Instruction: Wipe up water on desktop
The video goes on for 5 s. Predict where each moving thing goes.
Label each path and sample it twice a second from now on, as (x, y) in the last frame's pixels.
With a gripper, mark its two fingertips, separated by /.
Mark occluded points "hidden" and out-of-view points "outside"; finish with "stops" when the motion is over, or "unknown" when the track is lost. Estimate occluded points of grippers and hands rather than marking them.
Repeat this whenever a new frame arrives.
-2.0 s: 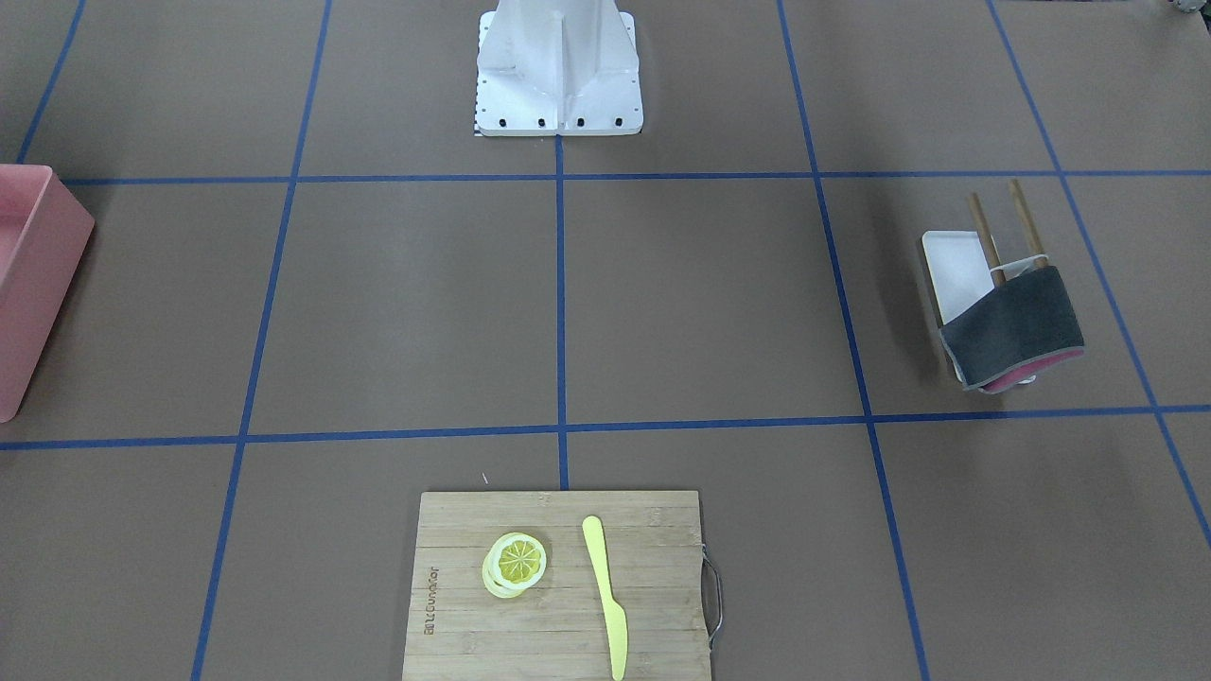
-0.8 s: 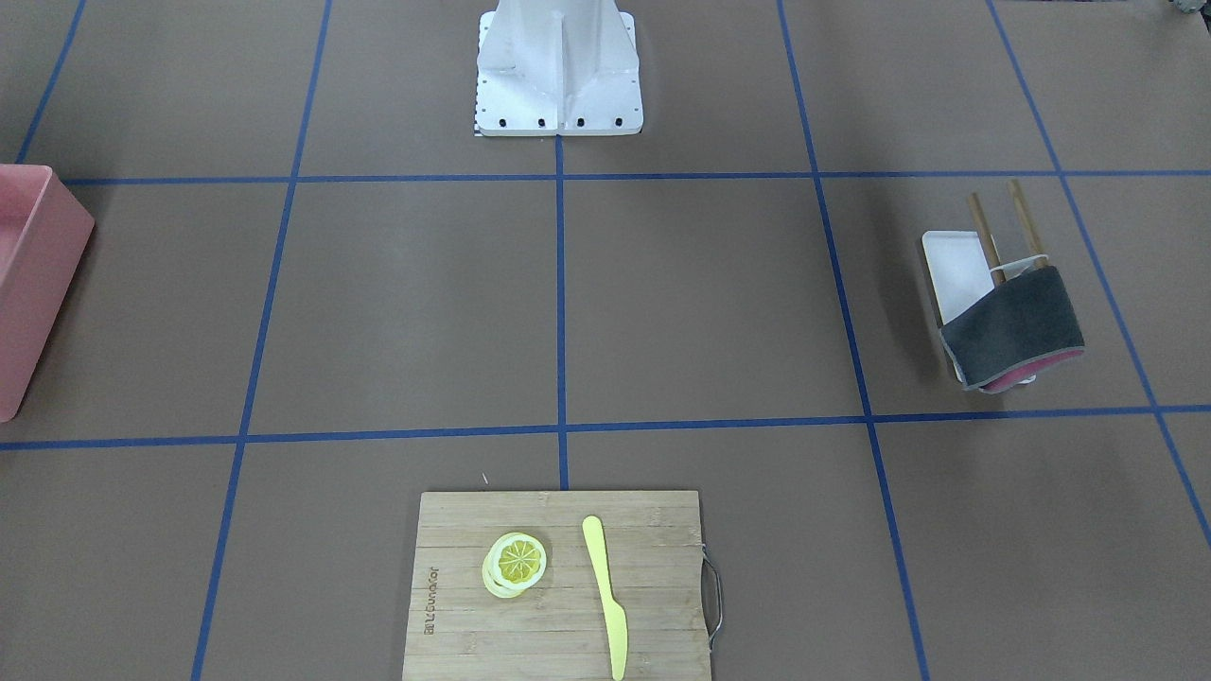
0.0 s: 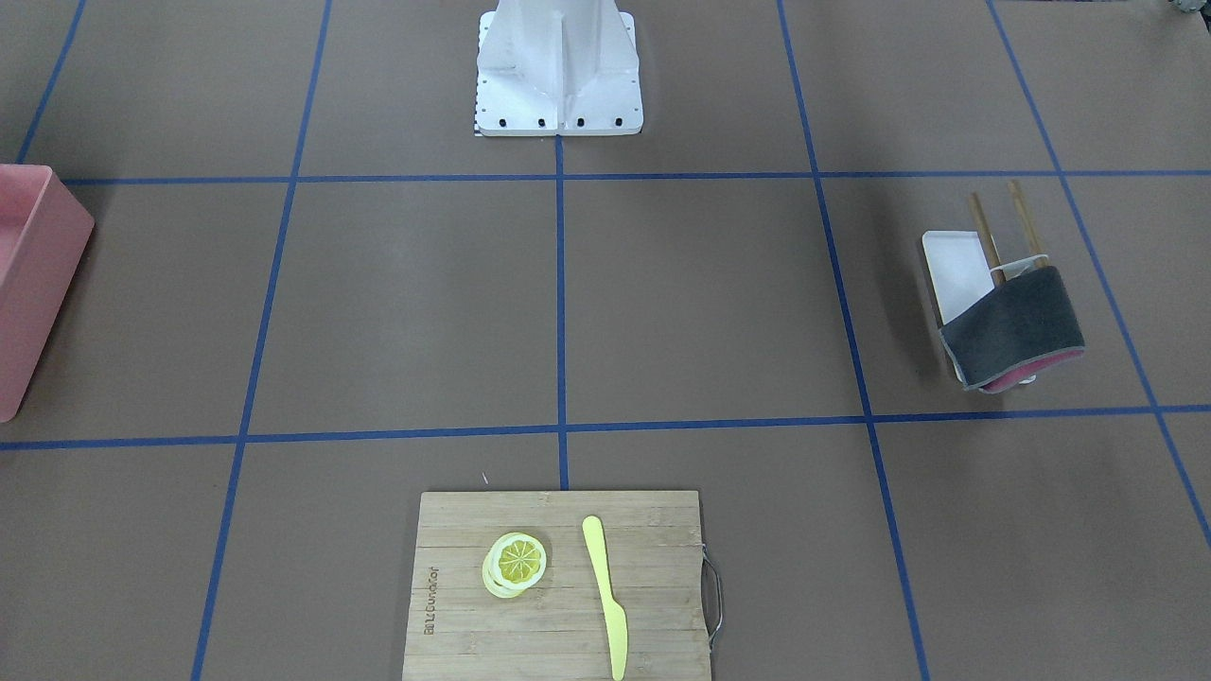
grey and pink cloth: (1014, 331) (1014, 331) (1014, 331) (1014, 331) (1014, 331) (1014, 331) (1014, 331) (1016, 328) (1018, 324) (1044, 331) (1076, 341)
robot's left gripper: outside outside outside/(1171, 305) (1160, 312)/(1103, 316) (1117, 306)/(1064, 306) (1085, 313)/(1041, 311) (1067, 314)/(1051, 313) (1062, 308)/(1054, 308) (1068, 305)/(1062, 305) (1093, 308)/(1091, 308) (1131, 317)/(1129, 318)

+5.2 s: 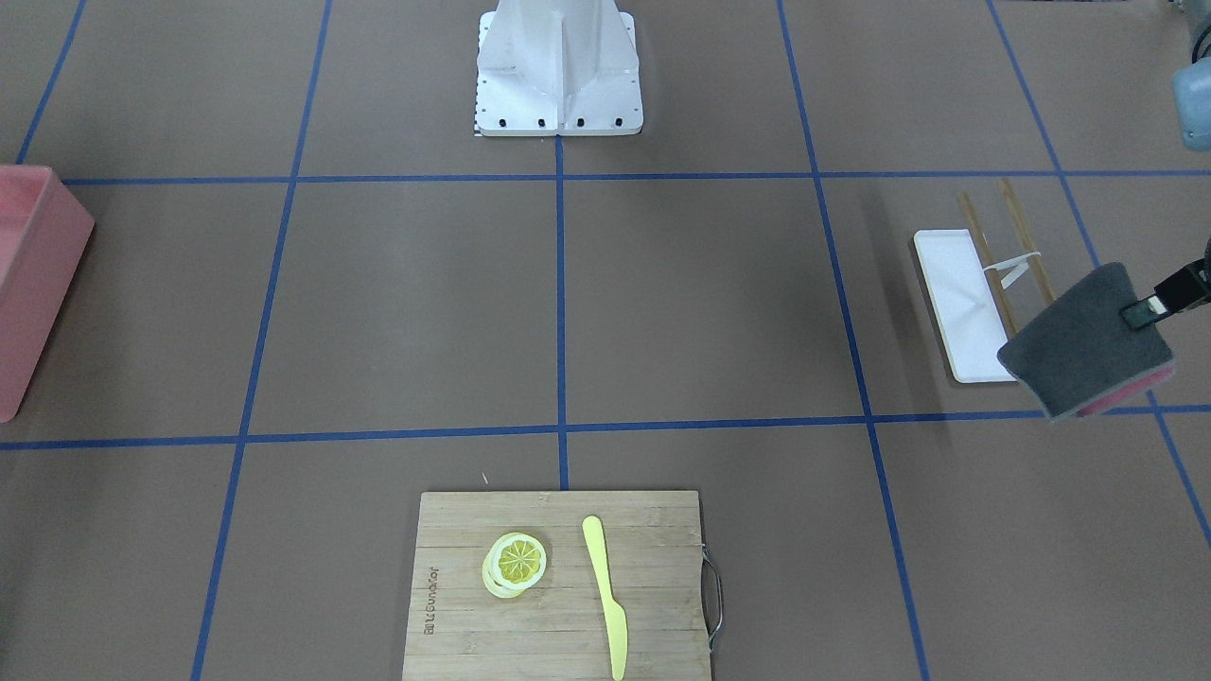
grey and pink cloth: (1088, 344) (982, 356) (845, 358) (704, 359) (582, 355) (547, 331) (511, 307) (512, 307) (513, 309) stops
robot's left gripper: (1131, 321)/(1129, 322) (1005, 335)/(1003, 336) (818, 331)/(816, 333) (684, 353)/(682, 355) (587, 332)/(584, 334) (537, 295)/(534, 297) (516, 270)/(514, 271) (518, 266)/(515, 268) (524, 273)/(521, 275) (534, 285)/(532, 287) (529, 283)/(527, 285)
robot's right gripper: outside outside (194, 271)/(115, 330) (452, 248)/(390, 307) (519, 232)/(463, 287) (524, 235)/(467, 289) (524, 237)/(467, 290) (525, 237)/(471, 288) (519, 247)/(480, 284) stops

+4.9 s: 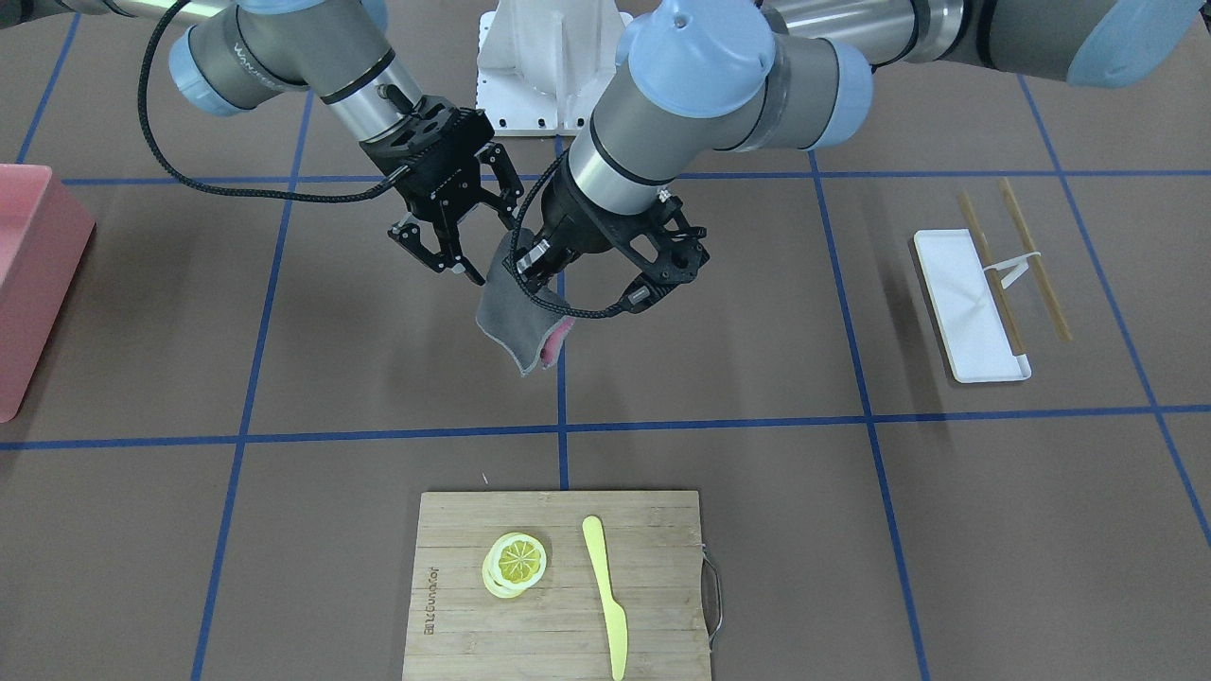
grey and pink cloth: (522, 316) (518, 307) (520, 300) (522, 295) (511, 297) (449, 316) (387, 335) (304, 350) (208, 358) (257, 333) (306, 306)
robot's left gripper: (531, 284)/(528, 286) (522, 276)/(519, 277) (522, 273)/(519, 275) (525, 276)/(522, 277) (530, 284)/(526, 287) (638, 268)/(577, 289) (795, 322)/(727, 334) (926, 338)/(845, 342) (1033, 318)/(955, 328) (1062, 323)/(985, 337) (1069, 324)/(992, 340)
robot's right gripper: (523, 242)/(483, 281) (523, 243)/(483, 282) (516, 253)/(489, 275) (507, 251)/(505, 253) (506, 249)/(504, 250) (480, 260)/(478, 262) (395, 299)/(392, 301) (281, 329)/(278, 330) (205, 322)/(202, 323) (248, 295)/(245, 296) (328, 265)/(326, 266)

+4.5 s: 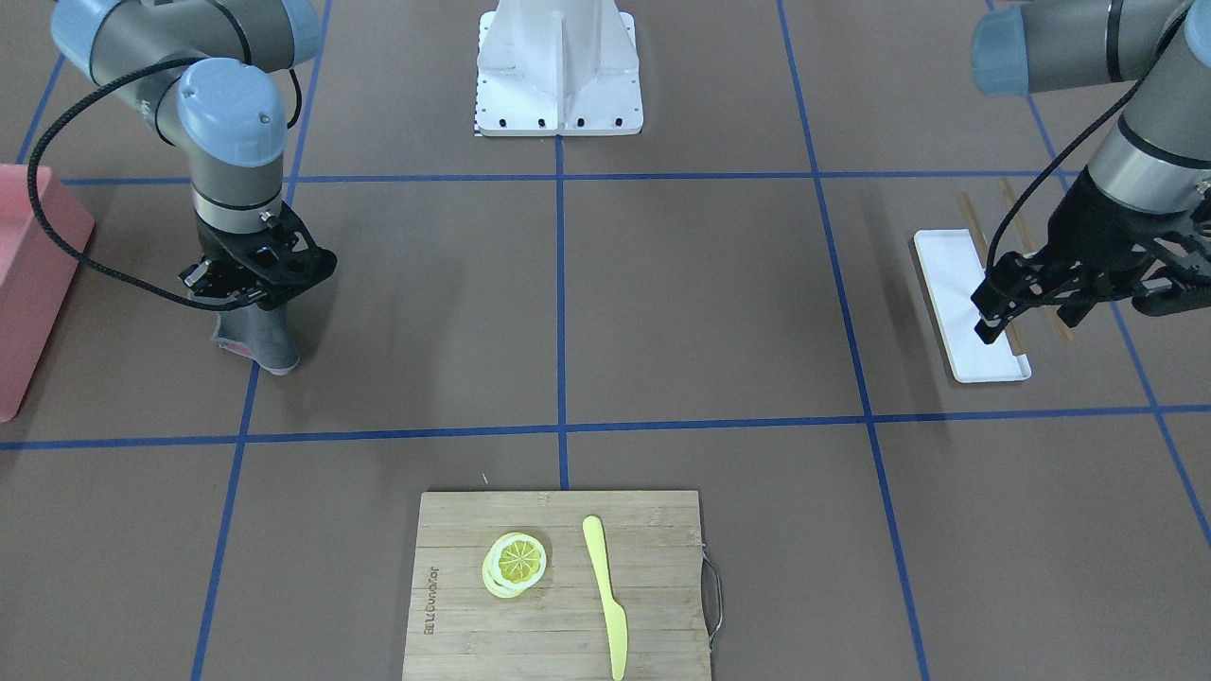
grey and pink cloth: (257, 333) (307, 305) (353, 281) (371, 295) (360, 321) (314, 363) (348, 327) (401, 272) (401, 247) (365, 276) (321, 317)
robot's right gripper: (249, 294)/(246, 296) (330, 264)/(327, 266) (420, 227)/(418, 228) (436, 239)/(434, 240) (380, 309)/(378, 310) (327, 347)/(324, 348) (366, 312)/(364, 313) (429, 243)/(427, 243) (430, 211)/(428, 212) (403, 243)/(401, 243) (353, 292)/(350, 293)

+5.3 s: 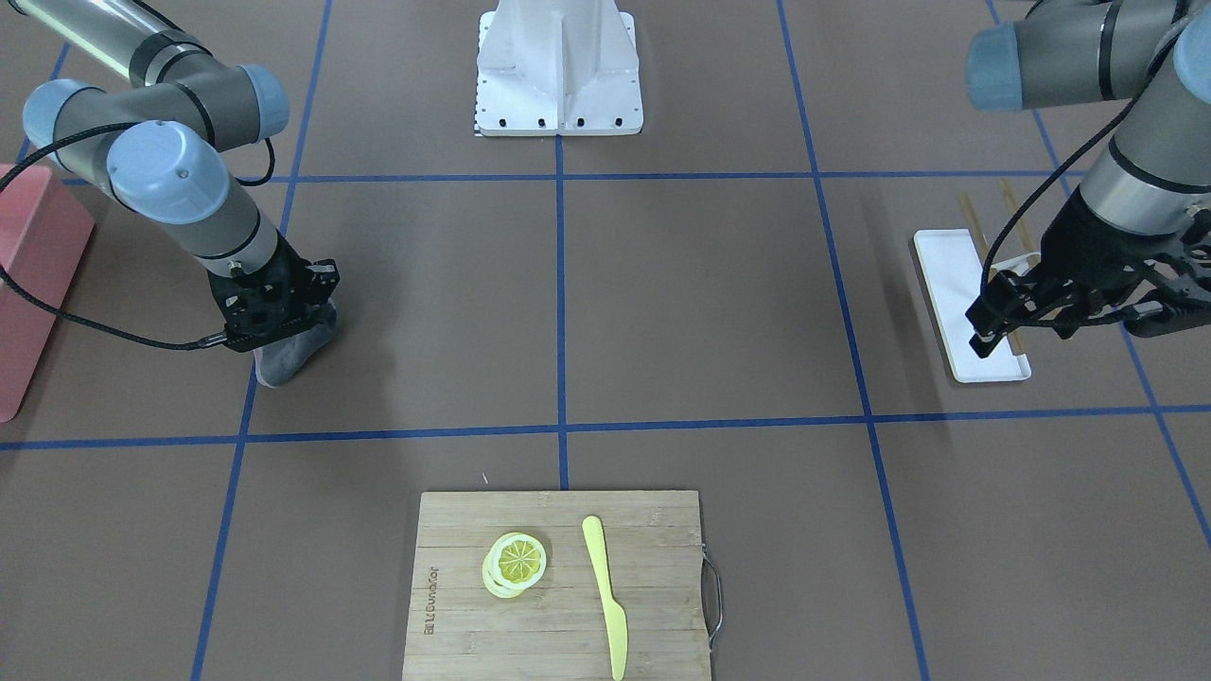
grey and pink cloth: (293, 344) (200, 355) (108, 365) (40, 373) hidden hidden hidden hidden hidden hidden hidden
robot's left gripper: (1057, 334)/(980, 351) (1058, 335)/(982, 351) (1091, 333)/(1013, 350) outside/(1167, 313) outside outside outside outside outside outside outside
robot's right gripper: (316, 316)/(314, 317) (286, 327)/(283, 328) (172, 327)/(169, 328) outside outside outside outside outside outside outside outside

